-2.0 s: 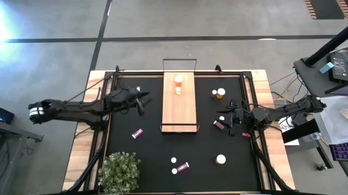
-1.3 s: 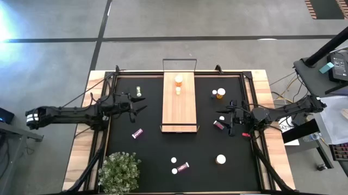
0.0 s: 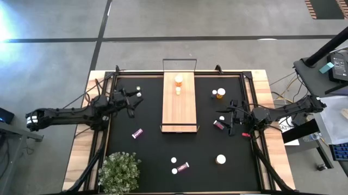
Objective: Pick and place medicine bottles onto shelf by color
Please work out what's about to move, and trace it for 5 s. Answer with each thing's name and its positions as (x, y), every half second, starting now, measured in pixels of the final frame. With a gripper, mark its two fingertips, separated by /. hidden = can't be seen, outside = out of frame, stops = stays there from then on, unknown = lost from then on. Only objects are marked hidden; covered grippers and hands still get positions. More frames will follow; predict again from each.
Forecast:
left gripper: (141, 90)/(144, 99) (138, 91)/(141, 98) (134, 89)/(138, 97) (131, 88)/(135, 96) (130, 89)/(135, 97) (132, 91)/(136, 98) (134, 92)/(137, 99) stops

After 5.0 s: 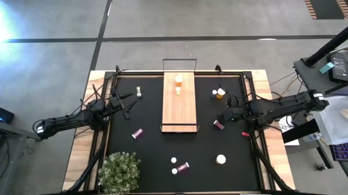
right gripper: (220, 113)/(219, 121) (219, 112)/(219, 122) (218, 111)/(218, 121) (218, 112)/(218, 122) (219, 114)/(220, 123) (220, 115)/(221, 123) (221, 117)/(221, 122) (221, 117)/(221, 122) (219, 115)/(220, 120) (217, 110)/(217, 115) (209, 103)/(209, 108)

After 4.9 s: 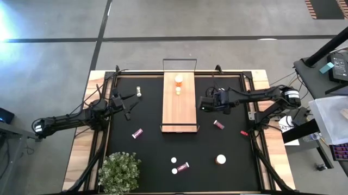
right gripper: (213, 103)/(213, 108) (195, 101)/(195, 106) (186, 100)/(186, 105) (180, 100)/(180, 105) (178, 100)/(178, 105) (178, 100)/(178, 105) (177, 98)/(179, 106) (182, 99)/(183, 108) (192, 106)/(194, 115) (202, 112)/(205, 122) (203, 134)/(208, 143)

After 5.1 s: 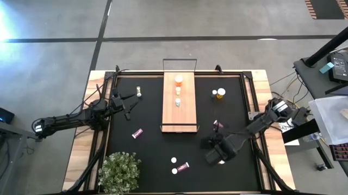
small pink bottle with white cap: (173, 160) (173, 160) (173, 160) (173, 160) hidden hidden hidden hidden hidden (206, 148) (217, 119)
right gripper: (203, 139)/(209, 147) (192, 146)/(198, 154) (180, 153)/(187, 161) (172, 157)/(179, 165) (171, 157)/(177, 164) (171, 158)/(176, 163) (172, 159)/(176, 163) (172, 159)/(176, 163) (182, 157)/(186, 161) (204, 146)/(208, 150) (216, 117)/(218, 122)

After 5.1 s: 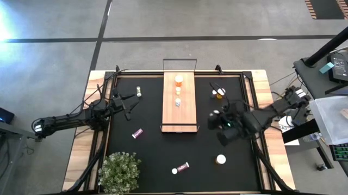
right gripper: (215, 111)/(217, 116) (196, 105)/(197, 110) (187, 107)/(188, 112) (181, 109)/(182, 114) (181, 109)/(182, 114) stops

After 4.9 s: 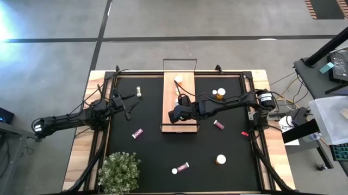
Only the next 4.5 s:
right gripper: (178, 108)/(181, 116) (180, 107)/(182, 115) (181, 106)/(183, 115) (197, 103)/(199, 113) (215, 102)/(216, 112) (217, 106)/(218, 116) (216, 114)/(217, 123) (216, 119)/(218, 128) (217, 120)/(217, 129) (219, 120)/(216, 129)

